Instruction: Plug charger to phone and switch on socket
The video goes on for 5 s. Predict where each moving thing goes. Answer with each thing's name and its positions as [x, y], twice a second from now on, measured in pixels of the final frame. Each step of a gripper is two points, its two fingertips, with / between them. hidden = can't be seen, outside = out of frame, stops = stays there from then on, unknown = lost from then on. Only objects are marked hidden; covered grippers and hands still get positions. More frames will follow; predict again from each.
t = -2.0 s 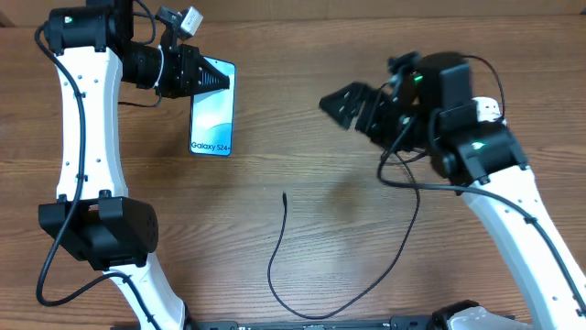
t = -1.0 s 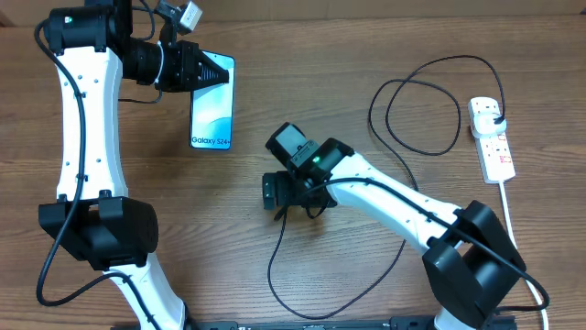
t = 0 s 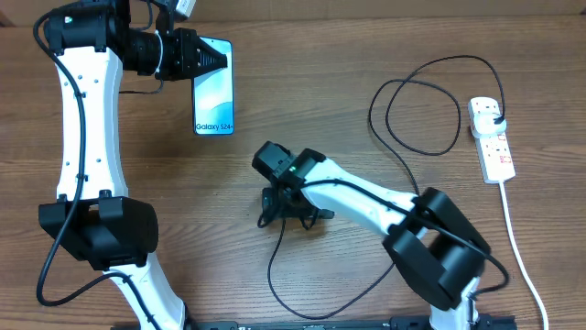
Galaxy smartphone: [212, 85] [211, 83] [208, 82] [205, 80] [191, 69] [173, 52] [175, 37] [186, 31] [195, 31] [206, 34] [207, 34]
black charging cable: [408, 171] [408, 171] [408, 171] [408, 171] [400, 167] [387, 160] [382, 157] stops
robot's left gripper: [224, 61]/[224, 61] [222, 59]/[222, 59] [222, 59]/[222, 59] [221, 56]/[221, 56] [195, 42]/[196, 41] [177, 18]/[177, 18] [170, 0]/outside outside [198, 0]/[198, 0] [208, 2]/[208, 2] [209, 4]/[209, 4]
robot's right gripper: [277, 214]/[318, 212] [280, 208]/[305, 207] [290, 207]/[296, 206] [289, 208]/[289, 208] [262, 179]/[262, 179] [231, 143]/[231, 143] [222, 119]/[222, 119] [222, 114]/[222, 114] [222, 113]/[222, 113] [228, 106]/[228, 106] [230, 104]/[230, 104]

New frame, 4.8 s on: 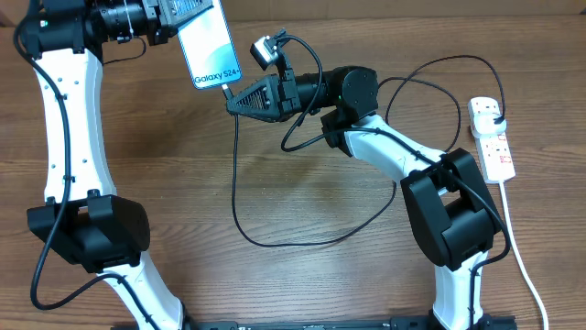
Galaxy smartphone: [206, 34] [210, 34] [212, 32] [213, 32] [213, 32] [215, 32] [219, 32] [222, 33] [223, 35] [223, 36] [230, 41]
robot's left gripper: [208, 3]/[209, 3] [214, 4]/[214, 4] [214, 4]/[214, 4] [214, 4]/[214, 4] [214, 4]/[214, 4] [214, 4]/[214, 4] [215, 4]/[215, 4] [225, 5]/[225, 5] [226, 8]/[226, 8] [228, 9]/[228, 9] [241, 14]/[241, 14]
robot's right gripper: [230, 104]/[230, 104] [230, 104]/[230, 104] [230, 104]/[230, 104] [230, 104]/[230, 104] [230, 104]/[230, 104] [233, 102]/[233, 102] [235, 101]/[235, 101] [236, 100]/[236, 100] [236, 102]/[236, 102] [236, 103]/[236, 103] [243, 73]/[239, 89]

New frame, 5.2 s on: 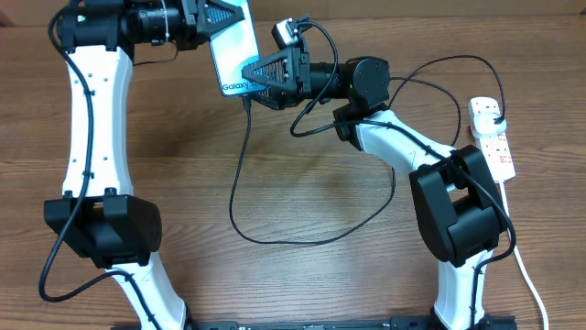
Galaxy smartphone: [235, 45] [200, 50] [210, 64] [230, 82] [255, 98] [286, 128] [294, 158] [294, 168] [300, 172] [301, 177] [302, 177]
black charging cable: [385, 154] [386, 154] [386, 157] [386, 160] [388, 165] [390, 171] [400, 179] stops
robot's left gripper: [236, 14]/[236, 13] [197, 21]/[197, 21] [194, 23]/[194, 23] [210, 52]/[210, 52] [261, 75]/[262, 75] [289, 108]/[289, 108] [294, 138]/[295, 138] [296, 148]/[297, 148] [304, 154]/[304, 154] [303, 158]/[306, 157] [299, 161]/[308, 158]
robot's right gripper: [246, 72]/[239, 85] [261, 58]/[260, 83] [279, 104]/[296, 135] [327, 130]/[356, 153] [367, 114]/[404, 140] [375, 118]/[413, 145] stops

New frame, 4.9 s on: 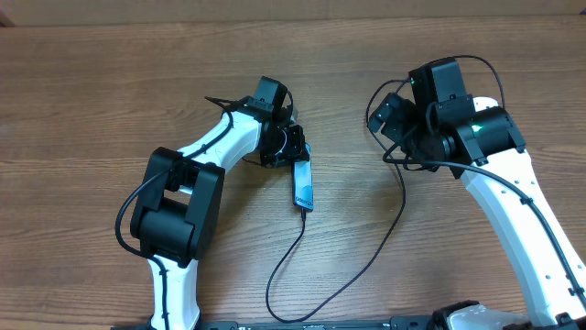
robot's left gripper: [300, 160]/[308, 158] [299, 161]/[308, 159] [298, 162]/[311, 158] [298, 162]/[312, 157] [286, 158]/[319, 147] [224, 135]/[265, 125] [166, 121]/[219, 112] stops
robot's right gripper: [376, 120]/[414, 147] [376, 120]/[414, 147] [376, 120]/[414, 147] [376, 120]/[414, 147] [376, 121]/[415, 148] [378, 122]/[417, 149] [376, 122]/[416, 150] [377, 125]/[419, 149] [497, 110]/[532, 146] [517, 98]/[544, 130] [506, 98]/[535, 126]

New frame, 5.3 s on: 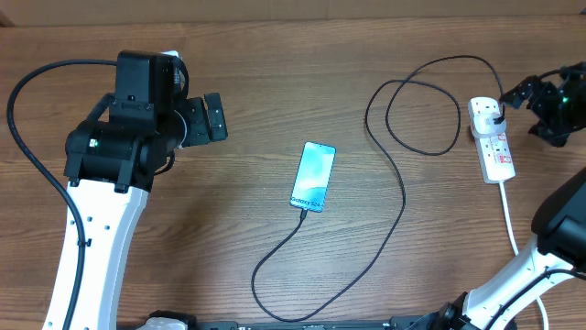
robot's right gripper: [502, 101]/[530, 129] [497, 102]/[525, 129] [477, 104]/[507, 128] [473, 111]/[502, 135] [472, 111]/[502, 136] [467, 113]/[495, 137] [458, 115]/[485, 140] [496, 123]/[519, 155] [533, 84]/[569, 115] [533, 82]/[574, 110] [533, 82]/[574, 110]

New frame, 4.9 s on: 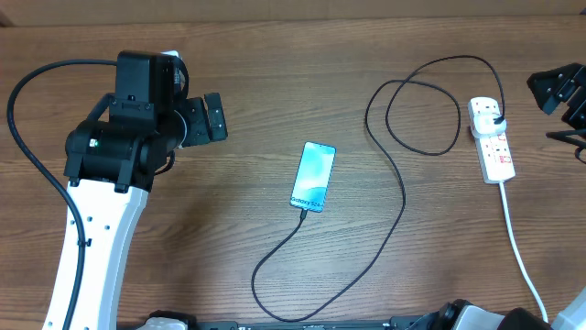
robot's left gripper: [164, 121]/[218, 113] [163, 127]/[217, 118] [157, 137]/[210, 128] [146, 146]/[199, 140] [140, 179]/[190, 175] [153, 193]/[201, 189] [160, 194]/[210, 194] stops

